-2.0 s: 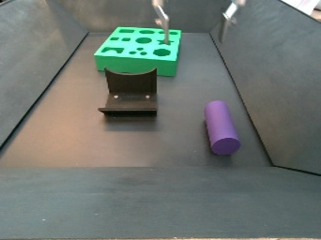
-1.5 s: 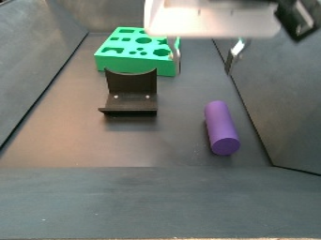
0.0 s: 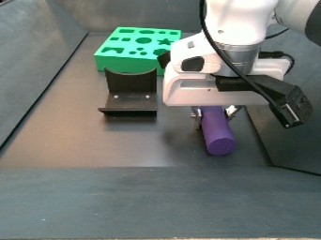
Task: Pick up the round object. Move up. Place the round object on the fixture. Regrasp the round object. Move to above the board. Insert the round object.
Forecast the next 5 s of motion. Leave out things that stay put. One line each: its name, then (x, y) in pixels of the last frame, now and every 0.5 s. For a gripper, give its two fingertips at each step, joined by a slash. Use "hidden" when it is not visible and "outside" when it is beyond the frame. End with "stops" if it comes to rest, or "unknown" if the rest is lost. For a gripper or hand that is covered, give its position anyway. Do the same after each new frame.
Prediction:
purple cylinder: (217, 128) (219, 126) (223, 118) (227, 109) (234, 93) (244, 67) (234, 46) (208, 31) (189, 26) (170, 24) (149, 23)
gripper: (198, 126)/(222, 126) (202, 124)/(219, 124) (206, 124)/(223, 124) (209, 112)/(227, 112) (212, 97)/(232, 96) (218, 73)/(240, 73) (220, 44)/(243, 45) (193, 36)/(213, 36) (174, 32)/(193, 32) (160, 29)/(178, 30) (139, 24)/(158, 26)

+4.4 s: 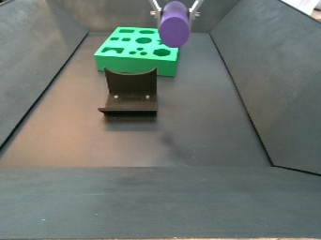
purple cylinder: (175, 24) (153, 23) (135, 25) (129, 29) (130, 61) (129, 80) (128, 83) stops
gripper: (164, 30)/(182, 31) (143, 25)/(162, 27) (123, 23)/(143, 24) (119, 22)/(138, 22) (121, 54)/(139, 54) (121, 78)/(137, 77) (121, 78)/(137, 77) (108, 66)/(145, 66) (103, 36)/(144, 35) (105, 9)/(146, 5) (106, 8)/(147, 4)

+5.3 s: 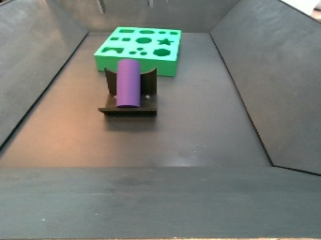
purple cylinder: (128, 83) (128, 83) (128, 83) (128, 83) (128, 83) (128, 83) (128, 83) (128, 83) (129, 79) (129, 63) (126, 35)
gripper: (105, 10)/(147, 5) (105, 11)/(148, 6) (105, 9)/(149, 6) (105, 7)/(150, 5) (105, 7)/(150, 4) (111, 39)/(153, 36) (113, 64)/(152, 62) (114, 77)/(151, 75) (121, 76)/(144, 75) (122, 56)/(138, 55) (117, 24)/(135, 23)

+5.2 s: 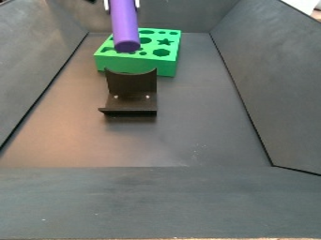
purple cylinder: (124, 24) hidden hidden hidden hidden hidden (156, 0) (152, 3) (147, 7) (144, 17) (144, 27)
gripper: (115, 14)/(134, 13) outside outside outside outside outside outside outside outside (136, 5)/(148, 6) (137, 20)/(149, 21)

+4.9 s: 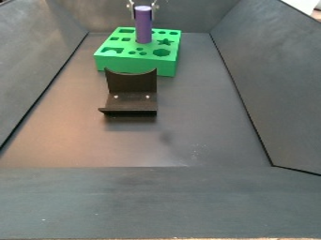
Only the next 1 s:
purple cylinder: (143, 25) (144, 35) (142, 38)
gripper: (137, 17)/(149, 18) (137, 30)/(149, 30) (136, 34)/(148, 34)

